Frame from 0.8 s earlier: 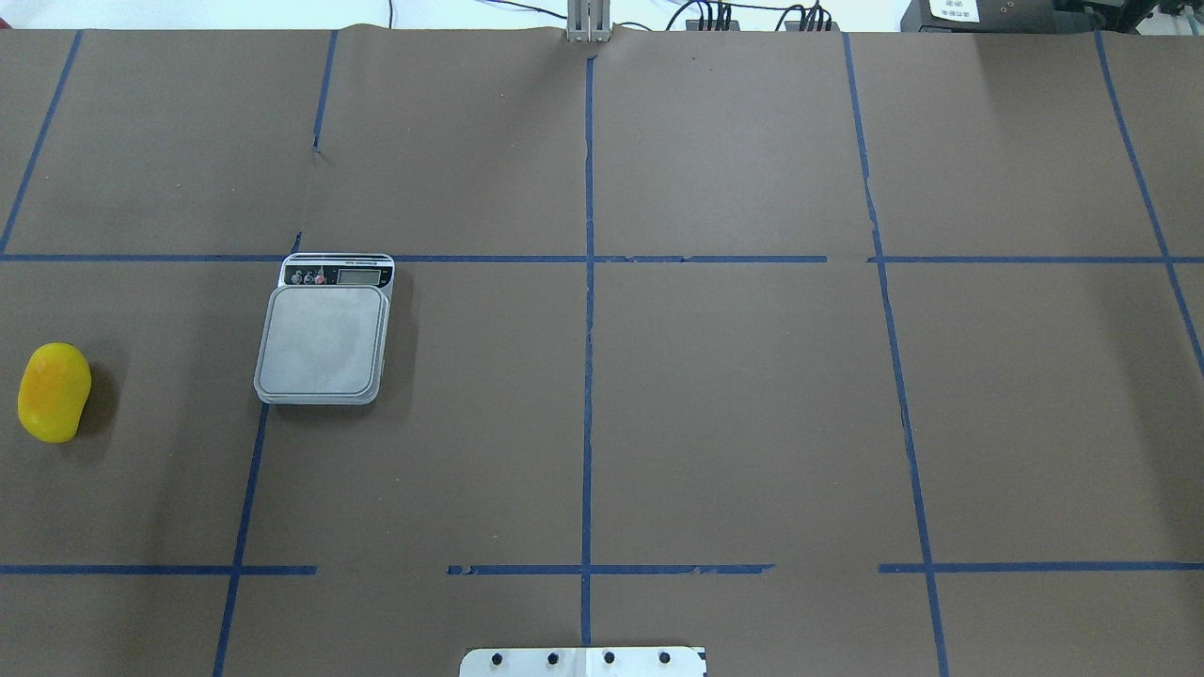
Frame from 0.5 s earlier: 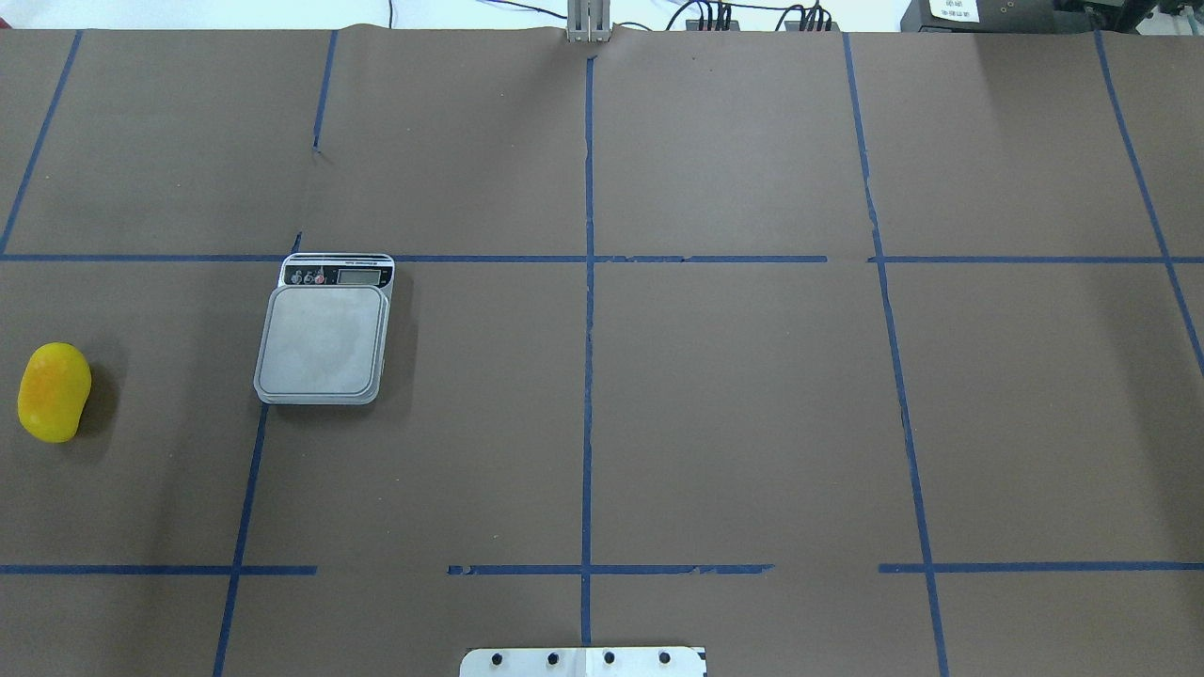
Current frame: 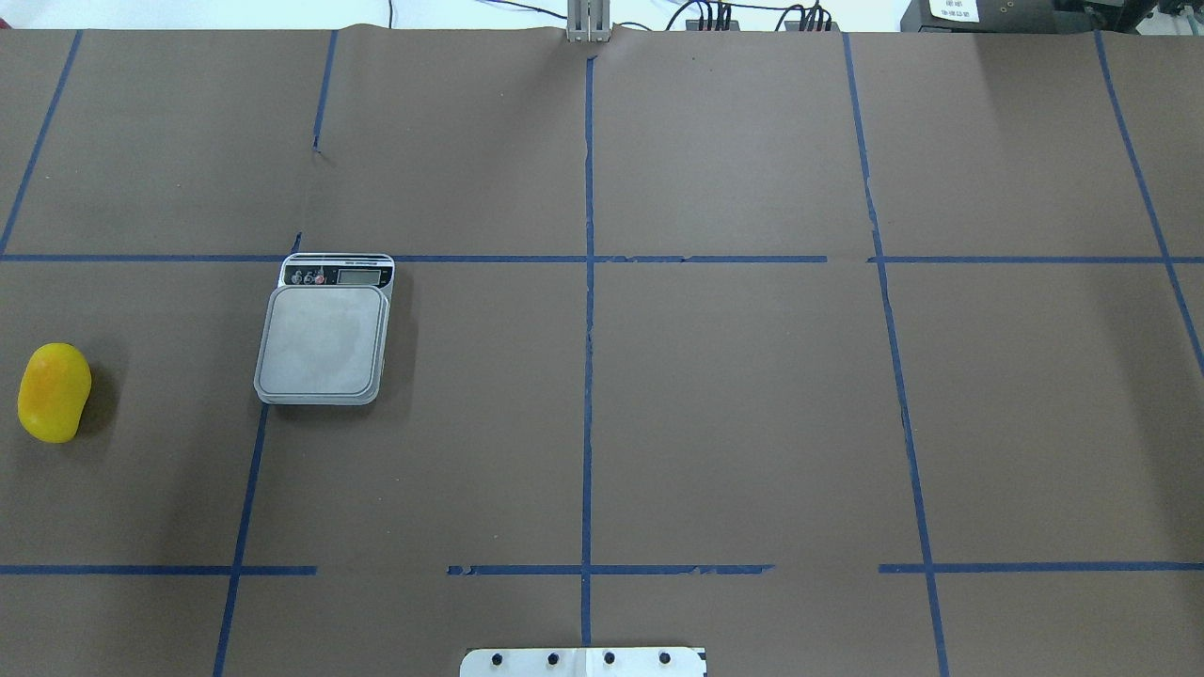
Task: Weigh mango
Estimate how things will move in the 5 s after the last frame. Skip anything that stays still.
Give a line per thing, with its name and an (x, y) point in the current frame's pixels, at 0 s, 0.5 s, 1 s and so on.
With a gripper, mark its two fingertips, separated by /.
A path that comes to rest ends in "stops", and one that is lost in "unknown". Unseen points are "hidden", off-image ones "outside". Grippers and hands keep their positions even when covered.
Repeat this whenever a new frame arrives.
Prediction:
yellow mango: (53, 391) (53, 391) (53, 391) (53, 391) (60, 382) (76, 370) (164, 336) (252, 302) (282, 297) (284, 304) (286, 310)
robot's left gripper: outside outside outside/(42, 347) (17, 383)/(85, 379) (34, 395)/(95, 393) (58, 377)/(102, 375) (137, 305)/(182, 302) (254, 291)/(298, 288) (274, 315)/(317, 314) (253, 306)/(319, 304) (144, 205)/(220, 205)

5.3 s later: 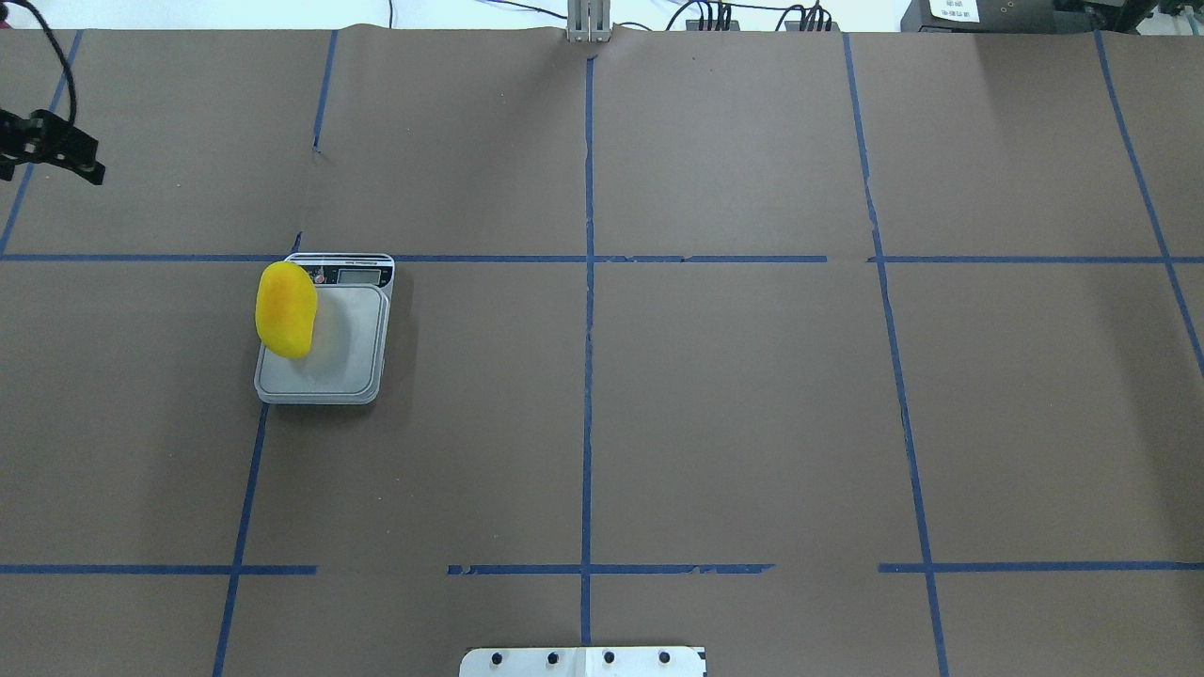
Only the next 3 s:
robot's left gripper: (17, 175)/(97, 181) outside outside outside stops

